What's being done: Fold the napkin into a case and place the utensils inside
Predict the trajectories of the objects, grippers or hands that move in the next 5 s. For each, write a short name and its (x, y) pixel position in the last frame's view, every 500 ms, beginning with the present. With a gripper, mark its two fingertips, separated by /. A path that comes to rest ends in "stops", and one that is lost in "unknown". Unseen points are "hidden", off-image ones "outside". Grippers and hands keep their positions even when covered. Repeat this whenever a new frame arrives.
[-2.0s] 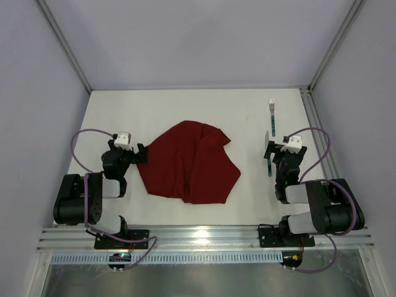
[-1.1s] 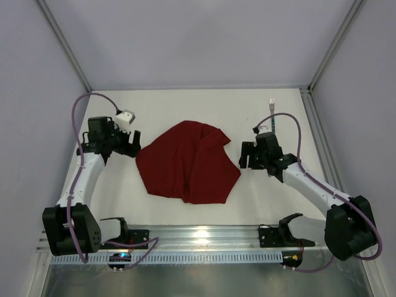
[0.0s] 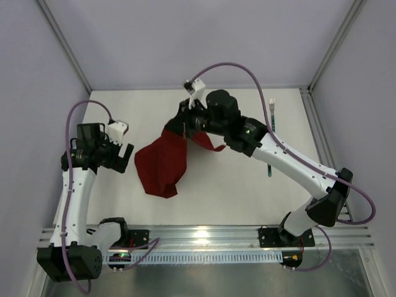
dark red cloth napkin: (170, 157) (171, 155) (171, 155) (171, 155) (172, 156) (182, 148) (188, 144) (191, 159) (175, 121) (182, 99) (183, 140)
robot's left gripper: (107, 155)/(127, 164) (129, 154)/(146, 166) (135, 183)/(145, 201) (136, 189)/(143, 205) (134, 190)/(141, 202) (136, 189)/(136, 189) (115, 133)/(115, 133) (98, 132)/(98, 132) (104, 82)/(104, 82) (111, 97)/(111, 97) (133, 177)/(133, 177)
robot's right gripper: (166, 126)/(166, 126) (210, 122)/(210, 122) (212, 129)/(212, 129) (213, 130)/(213, 130) (213, 130)/(213, 130) (214, 129)/(214, 129) (228, 113)/(228, 113) (249, 124)/(249, 124) (227, 73)/(227, 73) (237, 82)/(237, 82) (235, 155)/(235, 155)

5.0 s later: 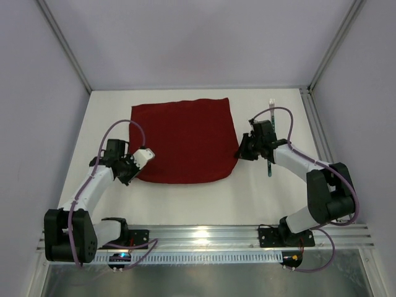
dark red cloth napkin: (183, 142) (183, 145) (184, 146) (185, 147) (185, 147) (184, 148) (184, 148) (184, 148) (182, 149) (179, 150) (180, 142)
robot's left gripper: (133, 178)/(133, 178) (134, 181)/(134, 181) (135, 179)/(135, 179) (134, 180)/(134, 180) (128, 183)/(133, 191) (127, 188)/(131, 198) (128, 185)/(131, 190) (131, 188)/(131, 188) (127, 187)/(127, 187) (116, 177)/(116, 177) (124, 140)/(124, 140)
robot's right gripper: (235, 156)/(236, 156) (227, 162)/(234, 164) (205, 153)/(214, 153) (234, 160)/(244, 161) (240, 172)/(251, 170) (237, 180)/(245, 171) (243, 189)/(248, 181) (244, 186)/(245, 186) (238, 181)/(239, 181) (237, 178)/(237, 178) (236, 139)/(236, 139)

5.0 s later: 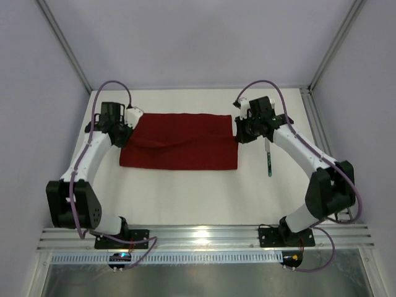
dark red cloth napkin: (180, 142) (180, 137) (180, 137) (180, 137) (180, 137) (180, 137) (179, 145) (178, 166) stops
robot's left gripper: (123, 143)/(123, 143) (130, 129)/(130, 129) (131, 126)/(131, 126) (121, 112)/(135, 119) (113, 132)/(128, 136) (119, 146)/(131, 148) (127, 157)/(127, 157) (114, 180)/(124, 185) (116, 154)/(125, 156) (119, 147)/(129, 147) (124, 144)/(127, 144)
robot's right gripper: (237, 140)/(237, 140) (233, 124)/(234, 124) (231, 123)/(231, 123) (230, 117)/(235, 117) (236, 134)/(242, 134) (228, 151)/(233, 152) (230, 161)/(230, 161) (231, 183)/(236, 184) (229, 149)/(233, 150) (230, 146)/(234, 147) (231, 147)/(231, 147)

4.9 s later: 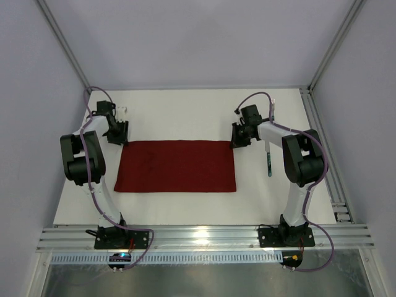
robot's left gripper: (122, 144)/(128, 144) (126, 144)/(127, 144) (127, 145)/(127, 145) (129, 140)/(129, 140) (124, 142)/(124, 142) (123, 141)/(124, 141) (127, 146)/(129, 147) stops

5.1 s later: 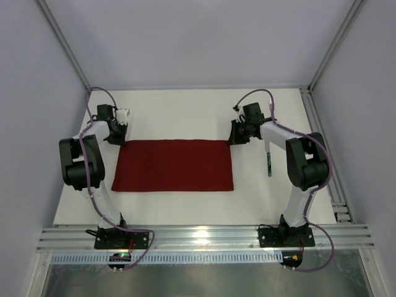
dark red cloth napkin: (173, 166) (173, 166) (173, 166) (173, 163) (172, 159) stops
robot's left gripper: (125, 145)/(125, 145) (123, 139)/(123, 139) (122, 139)/(122, 139) (122, 135)/(122, 135) (120, 130)/(120, 130) (120, 129)/(120, 129) (123, 134)/(123, 134) (124, 137)/(124, 137) (123, 136)/(123, 136) (119, 135)/(121, 135) (117, 136)/(118, 136)
robot's right gripper: (228, 144)/(228, 144) (228, 144)/(228, 144) (228, 144)/(228, 144) (228, 137)/(228, 137) (228, 135)/(228, 135) (227, 134)/(227, 134) (226, 137)/(226, 137) (225, 137)/(225, 137) (225, 135)/(225, 135) (222, 129)/(226, 130) (222, 132)/(223, 132)

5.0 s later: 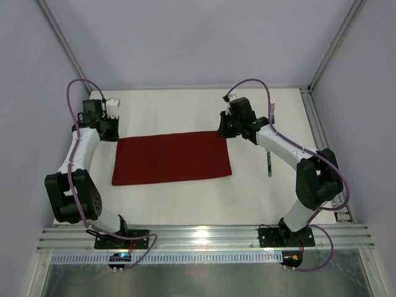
robot's left gripper: (118, 138)/(119, 138) (125, 180)/(126, 180) (124, 180)/(126, 180) (121, 169)/(123, 169) (123, 180)/(125, 181) (122, 180)/(125, 181) (122, 180)/(124, 181) (122, 180)/(124, 180) (120, 180)/(123, 180) stops
robot's right gripper: (218, 134)/(219, 134) (201, 170)/(201, 170) (224, 175)/(224, 175) (206, 150)/(206, 150) (155, 177)/(155, 177) (159, 181)/(159, 181) (193, 179)/(193, 179) (237, 176)/(237, 176) (232, 175)/(239, 179) (227, 178)/(231, 181) (227, 180)/(227, 180)

